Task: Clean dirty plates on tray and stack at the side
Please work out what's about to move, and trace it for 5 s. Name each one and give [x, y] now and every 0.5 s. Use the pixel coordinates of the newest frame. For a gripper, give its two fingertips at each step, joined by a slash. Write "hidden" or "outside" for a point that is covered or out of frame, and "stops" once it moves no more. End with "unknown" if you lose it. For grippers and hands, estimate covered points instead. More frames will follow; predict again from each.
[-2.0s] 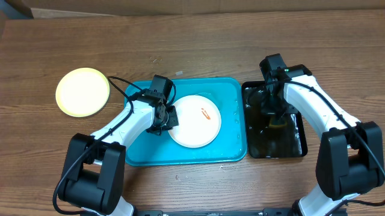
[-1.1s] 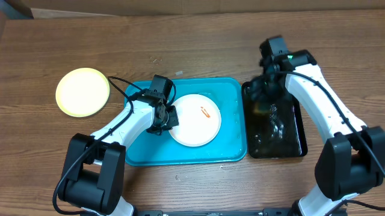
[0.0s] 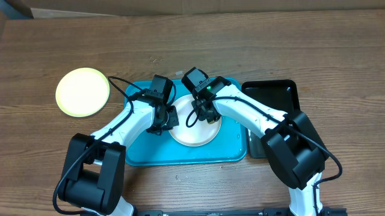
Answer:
green and yellow sponge: [212, 118] [212, 118] [209, 120] [208, 117] [188, 116] [244, 96] [269, 108] [272, 111] [271, 111] [269, 113] [272, 111]
robot's right gripper: [205, 112]/[216, 106] [211, 112]/[211, 112] [208, 113]/[208, 113] [206, 112]/[206, 112] [188, 115]/[188, 115] [239, 91]/[239, 91] [269, 106]/[274, 107] [265, 106]/[281, 109] [270, 104]/[272, 104] [264, 114]/[273, 116] [266, 110]/[278, 113]

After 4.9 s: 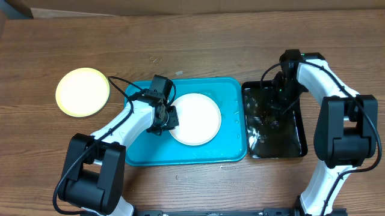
white plate: [195, 119] [195, 119] [195, 119] [195, 116] [194, 102] [193, 87] [242, 89] [279, 82] [277, 81] [264, 81] [230, 81]
robot's left gripper: [166, 126]/[171, 124] [165, 126]/[171, 124] [165, 125]/[172, 124] [168, 124]/[170, 124] [168, 117]/[168, 117] [167, 84]/[167, 84] [212, 75]/[212, 75] [255, 73]/[255, 74] [263, 60]/[263, 60] [252, 91]/[252, 91] [196, 75]/[196, 75]
robot's right gripper: [270, 115]/[273, 116] [268, 99]/[283, 101] [265, 99]/[279, 102] [277, 80]/[297, 85] [309, 76]/[334, 90] [312, 70]/[337, 85] stops

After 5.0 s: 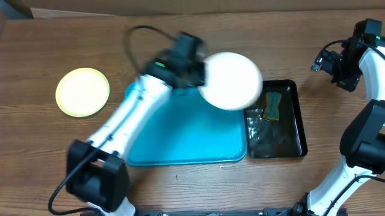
white plate: [230, 81] [108, 71] [70, 83] [71, 86] [82, 92] stops
robot's left gripper: [196, 75]/[196, 75] [81, 87]/[81, 87] [49, 102]/[49, 102] [52, 105]/[52, 104] [58, 103]/[71, 85] [98, 85]/[118, 71] [113, 82]/[134, 71] stops
robot's right gripper: [312, 70]/[337, 84] [312, 70]/[337, 84] [312, 70]/[337, 84] [312, 70]/[337, 84] [312, 70]/[337, 84] [312, 70]/[337, 84] [312, 70]/[337, 84] [312, 70]/[337, 84] [291, 54]/[319, 65] [302, 53]/[346, 49] [313, 122]/[359, 111]

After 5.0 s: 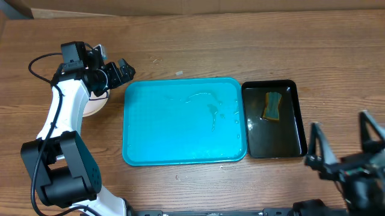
robot's left gripper: [113, 82]/[134, 71] [113, 82]/[134, 71] [113, 82]/[134, 71] [113, 82]/[134, 71] [113, 82]/[134, 71] [113, 82]/[134, 71] [114, 79]/[136, 69] [93, 55]/[129, 53] [101, 116]/[136, 115] [97, 116]/[134, 120] [105, 126]/[135, 123]
robot's right gripper: [313, 122]/[359, 111] [293, 120]/[331, 111] [278, 121]/[311, 114] [272, 126]/[305, 119] stops

